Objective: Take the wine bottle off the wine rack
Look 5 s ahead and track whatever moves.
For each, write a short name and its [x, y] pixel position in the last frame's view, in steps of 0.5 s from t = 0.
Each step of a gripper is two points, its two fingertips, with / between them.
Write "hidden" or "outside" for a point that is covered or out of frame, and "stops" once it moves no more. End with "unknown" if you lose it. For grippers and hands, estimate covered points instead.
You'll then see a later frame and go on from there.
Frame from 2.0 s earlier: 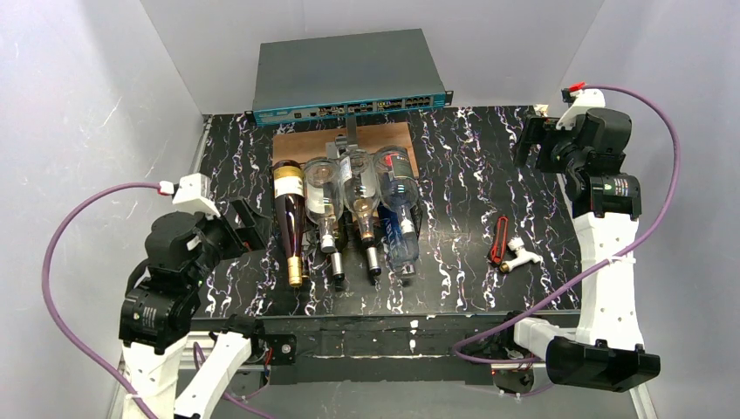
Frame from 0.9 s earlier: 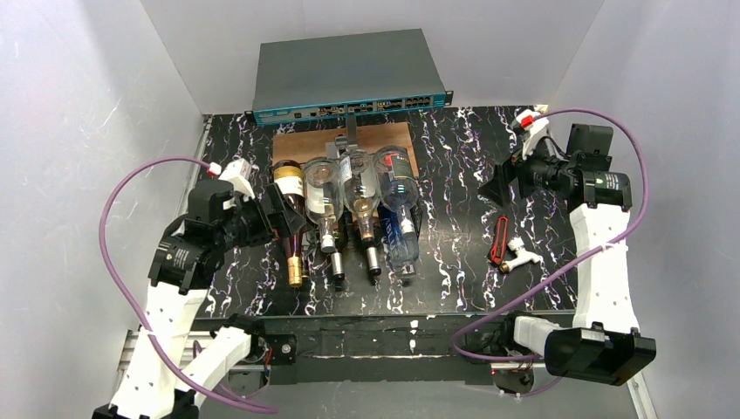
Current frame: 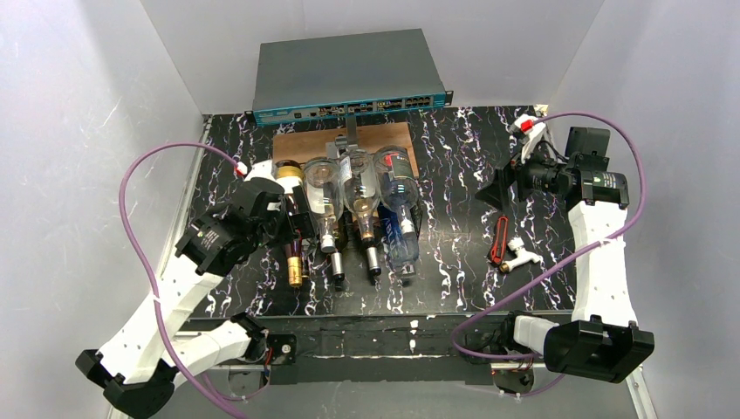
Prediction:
left gripper: [301, 197]/[313, 235] [296, 212]/[310, 248] [292, 220]/[310, 251] [290, 223]/[311, 253] [290, 226]/[310, 254] [289, 235]/[308, 256] [287, 245]/[303, 257] [282, 250]/[298, 257] [277, 253]/[293, 258] stops

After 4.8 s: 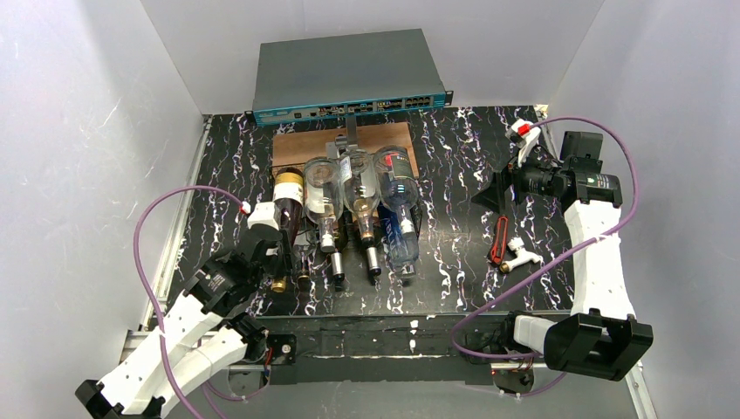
left gripper: [274, 253]/[290, 258] [273, 253]/[289, 258] [272, 252]/[288, 257] [273, 250]/[289, 255] [273, 248]/[290, 255] [272, 246]/[290, 255] [271, 243]/[289, 256] stops
right gripper: [472, 200]/[500, 214] [454, 201]/[483, 211] [430, 201]/[461, 207] [360, 202]/[390, 205] [310, 206]/[338, 208] [284, 208]/[312, 212] [273, 210]/[302, 216] [271, 215]/[299, 222] stops

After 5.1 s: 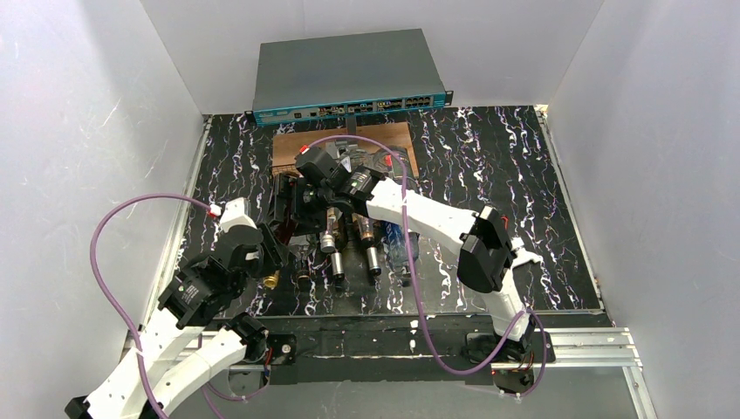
dark wine bottle with gold cap: [280, 222] [278, 223] [274, 223] [268, 222] [261, 221] [253, 225] [247, 233] [243, 240] [244, 250] [247, 260] [249, 266]
left gripper: [266, 238]/[283, 257] [263, 238]/[280, 258] [258, 237]/[276, 258] [253, 236]/[272, 258] [248, 235]/[268, 258] [241, 239]/[261, 262] [236, 246]/[256, 269] [231, 251]/[252, 276] [232, 260]/[253, 283] [236, 269]/[257, 291] [237, 272]/[258, 294]
right gripper: [269, 220]/[295, 226] [267, 221]/[293, 227] [263, 220]/[289, 226] [256, 219]/[283, 225] [249, 217]/[276, 225] [240, 220]/[268, 229] [234, 228]/[261, 236] [230, 236]/[257, 242] [232, 246]/[259, 251] [237, 256]/[263, 262] [240, 265]/[266, 271]

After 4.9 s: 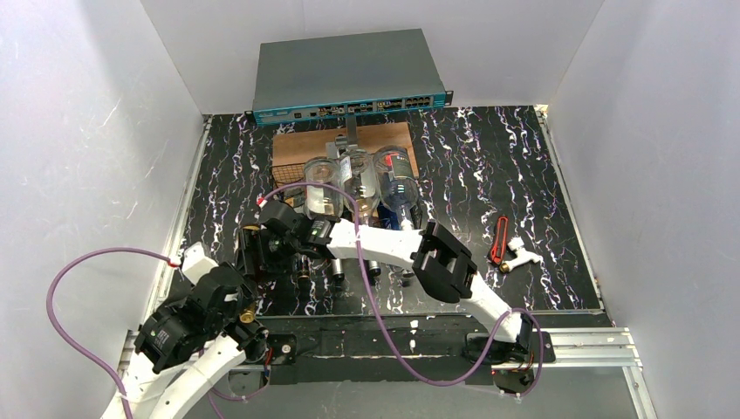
dark wine bottle with gold cap: [250, 266] [247, 266] [244, 267] [237, 277] [252, 278] [261, 278] [261, 278] [260, 279] [258, 281] [256, 281] [252, 279]
left gripper: [237, 273]/[258, 295] [236, 269]/[257, 291] [234, 264]/[257, 286] [229, 243]/[261, 272] [222, 237]/[259, 273] [218, 229]/[255, 268] [221, 230]/[259, 268] [219, 236]/[256, 274] [217, 241]/[253, 280] [213, 244]/[245, 286] [217, 253]/[245, 298]
right gripper: [240, 265]/[266, 271] [240, 264]/[266, 271] [241, 264]/[266, 271] [248, 265]/[271, 272] [253, 271]/[277, 276] [261, 275]/[285, 278] [287, 300]/[302, 287] [288, 302]/[299, 287] [287, 302]/[296, 286] [286, 299]/[294, 282] [286, 294]/[292, 278]

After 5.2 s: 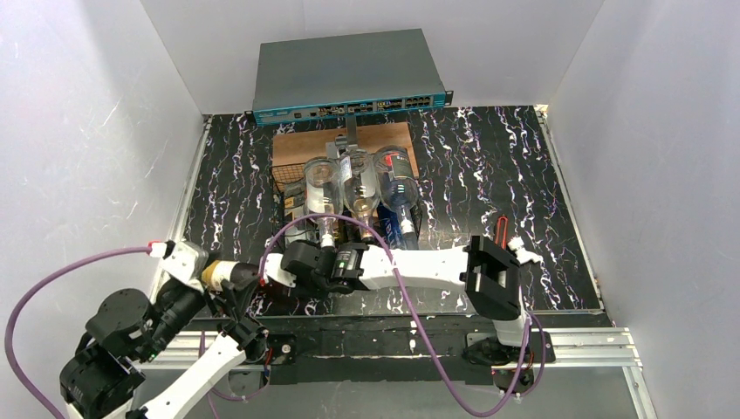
dark wine bottle with gold cap: [250, 278] [246, 274] [247, 272] [247, 271] [247, 270] [246, 269] [246, 268] [245, 267] [245, 267] [245, 262] [245, 250]
left gripper: [220, 257]/[245, 303] [244, 268]/[275, 301] [246, 265]/[285, 294] [217, 261]/[261, 275] [209, 262]/[255, 268] [222, 257]/[266, 261] [226, 254]/[267, 260] [233, 253]/[271, 264] [236, 253]/[272, 267] [235, 252]/[268, 267] [231, 251]/[264, 262]
right gripper: [287, 292]/[291, 275] [289, 286]/[292, 270] [291, 283]/[294, 268] [291, 282]/[294, 267] [291, 280]/[293, 265] [290, 279]/[293, 264] [290, 277]/[293, 262] [289, 274]/[295, 259] [289, 274]/[299, 263] [287, 273]/[309, 274] [284, 266]/[307, 274]

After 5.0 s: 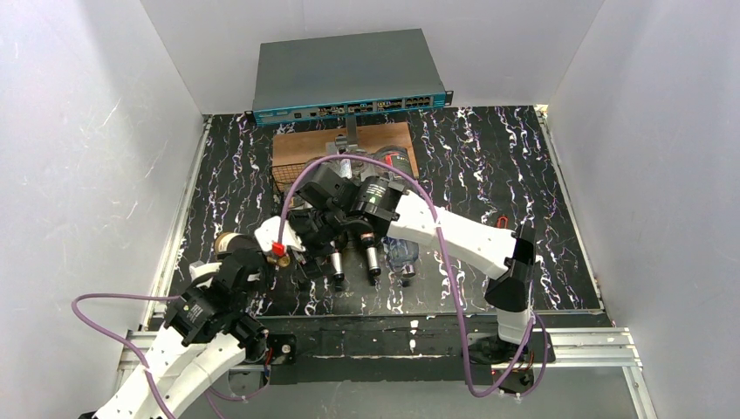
left gripper: [231, 251]/[264, 262] [226, 253]/[258, 256] [227, 251]/[261, 250] [226, 247]/[260, 246] [224, 250]/[257, 249] [223, 252]/[257, 251] [223, 252]/[258, 251] stops
right gripper: [283, 265]/[306, 274] [275, 251]/[298, 263] [279, 249]/[303, 261] [273, 246]/[295, 260] [265, 252]/[287, 262] [262, 256]/[285, 266] [261, 258]/[284, 269] [264, 257]/[288, 269] [273, 254]/[301, 268] [288, 246]/[310, 256] [290, 244]/[318, 236]

